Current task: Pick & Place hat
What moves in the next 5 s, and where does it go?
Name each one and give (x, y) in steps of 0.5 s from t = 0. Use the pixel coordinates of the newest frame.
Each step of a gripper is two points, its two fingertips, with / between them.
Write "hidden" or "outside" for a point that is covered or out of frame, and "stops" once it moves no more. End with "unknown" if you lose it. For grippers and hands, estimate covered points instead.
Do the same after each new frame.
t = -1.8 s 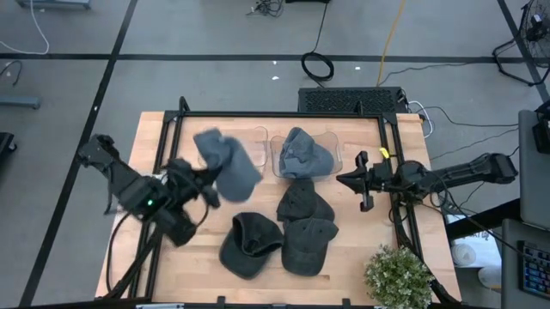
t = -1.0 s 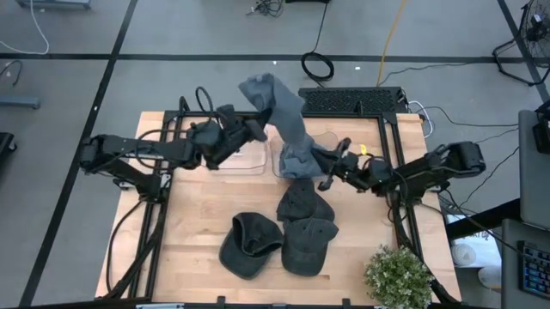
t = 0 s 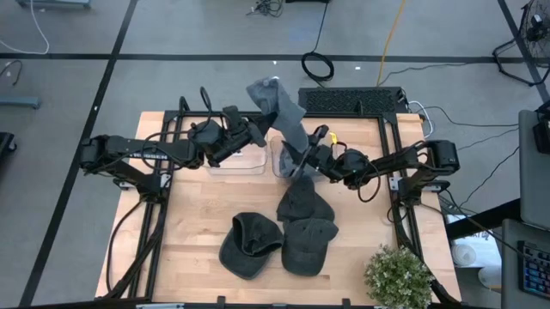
blue-gray baseball cap: (280, 110) (281, 120) (289, 135) (307, 148) (308, 153) (309, 150) (310, 146) stops
robot's left gripper: (275, 113)/(275, 113) (274, 115)/(279, 119) (258, 117)/(270, 133) (247, 130)/(258, 149) (245, 136)/(256, 155) (246, 141)/(256, 160) (246, 145)/(255, 164) stops
robot's right gripper: (283, 139)/(287, 133) (282, 147)/(282, 147) (303, 159)/(303, 159) (334, 165)/(334, 165) (328, 165)/(328, 165) (324, 163)/(324, 162) (323, 161)/(327, 157) (334, 146)/(343, 140) (334, 138)/(338, 131) (323, 143)/(323, 143) (320, 151)/(320, 151)

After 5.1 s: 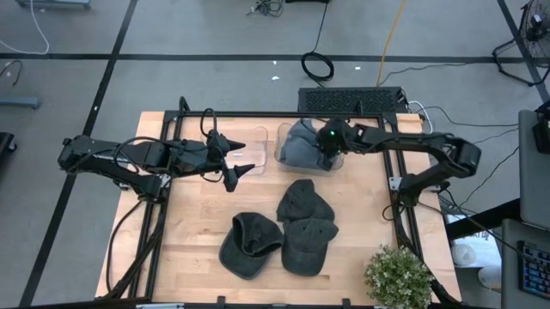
robot's left gripper: (246, 145)/(255, 164) (246, 145)/(255, 164) (246, 144)/(255, 164) (247, 144)/(257, 163) (235, 152)/(239, 178) (219, 161)/(219, 185) stops
robot's right gripper: (320, 153)/(320, 153) (323, 145)/(323, 145) (320, 161)/(320, 161) (321, 195)/(321, 195) (326, 202)/(326, 202) (328, 250)/(328, 250) (314, 254)/(311, 242) (330, 234)/(331, 221) (324, 236)/(325, 223) (328, 230)/(328, 229) (329, 225)/(329, 224)

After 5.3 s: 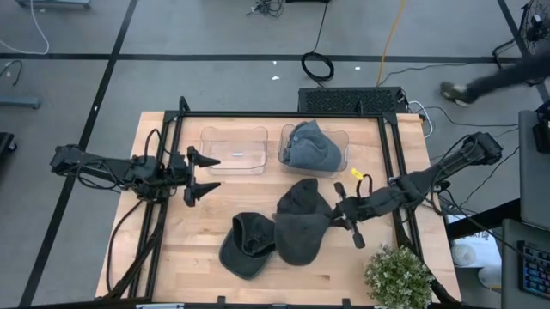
black baseball cap: (301, 237) (299, 205) (295, 159) (291, 146) (291, 143) (293, 141) (295, 140) (300, 142) (297, 142) (282, 163) (266, 208)
robot's left gripper: (221, 162)/(221, 183) (226, 165)/(225, 183) (240, 161)/(244, 174) (262, 168)/(264, 185) (286, 163)/(293, 181) (289, 153)/(297, 167) (286, 159)/(292, 172) (283, 166)/(288, 178) (282, 157)/(290, 171) (276, 177)/(277, 178) (234, 226)/(234, 226)
robot's right gripper: (319, 226)/(319, 226) (309, 184)/(309, 184) (318, 141)/(318, 141) (315, 129)/(315, 129) (313, 127)/(313, 127) (314, 126)/(314, 126) (316, 123)/(316, 123) (321, 121)/(321, 121) (316, 129)/(316, 129) (294, 147)/(295, 145) (292, 187)/(294, 173)

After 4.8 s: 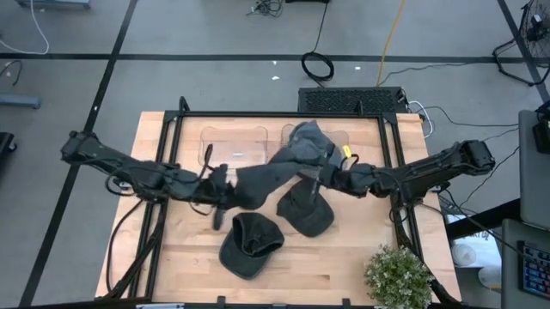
black baseball cap: (271, 179) (261, 236) (263, 229) (260, 225) (260, 223) (263, 222) (275, 211) (282, 169) (282, 170) stops
robot's left gripper: (251, 201)/(251, 202) (232, 245)/(231, 245) (242, 235)/(241, 235) (245, 230)/(245, 230) (245, 229)/(244, 230) (247, 225)/(245, 230) (235, 177)/(237, 192) (236, 160)/(241, 169) (248, 161)/(253, 171) (260, 164)/(263, 174) (263, 174)/(264, 180)
robot's right gripper: (291, 168)/(294, 160) (296, 209)/(291, 192) (296, 219)/(289, 202) (294, 240)/(280, 226) (282, 238)/(273, 223) (283, 240)/(282, 239) (268, 195)/(267, 194) (278, 167)/(278, 166) (281, 166)/(281, 165) (283, 164)/(283, 163) (277, 166)/(278, 164)

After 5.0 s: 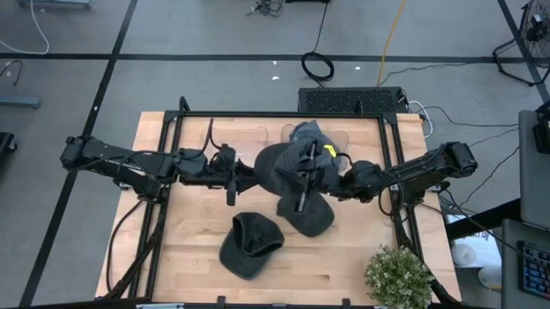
black baseball cap: (286, 170) (257, 145) (234, 142) (236, 146) (237, 147) (236, 148) (231, 151) (230, 151) (233, 150) stops
robot's left gripper: (263, 174)/(264, 180) (237, 165)/(237, 166) (211, 159)/(212, 159) (222, 158)/(222, 158) (223, 156)/(224, 156) (221, 161)/(231, 166) (205, 145)/(220, 151) (207, 150)/(222, 156) (219, 152)/(233, 158) (227, 147)/(240, 154) (232, 146)/(237, 149)
robot's right gripper: (277, 166)/(278, 164) (273, 177)/(277, 165) (284, 189)/(288, 177) (282, 192)/(286, 180) stops

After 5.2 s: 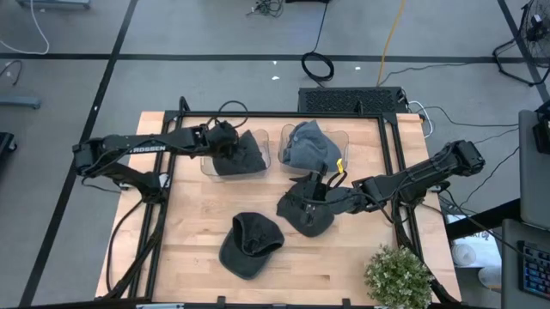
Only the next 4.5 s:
robot's left gripper: (236, 149)/(236, 149) (245, 157)/(245, 157) (240, 157)/(241, 157) (242, 155)/(242, 155) (232, 161)/(232, 161) (237, 153)/(237, 153) (228, 156)/(229, 156) (219, 172)/(216, 188) stops
robot's right gripper: (286, 192)/(290, 181) (286, 192)/(290, 181) (287, 192)/(290, 181) (287, 192)/(291, 181) (287, 194)/(290, 182) (288, 194)/(291, 183) (302, 234)/(301, 222) (309, 247)/(306, 236) (314, 252)/(312, 240) (326, 244)/(326, 233)

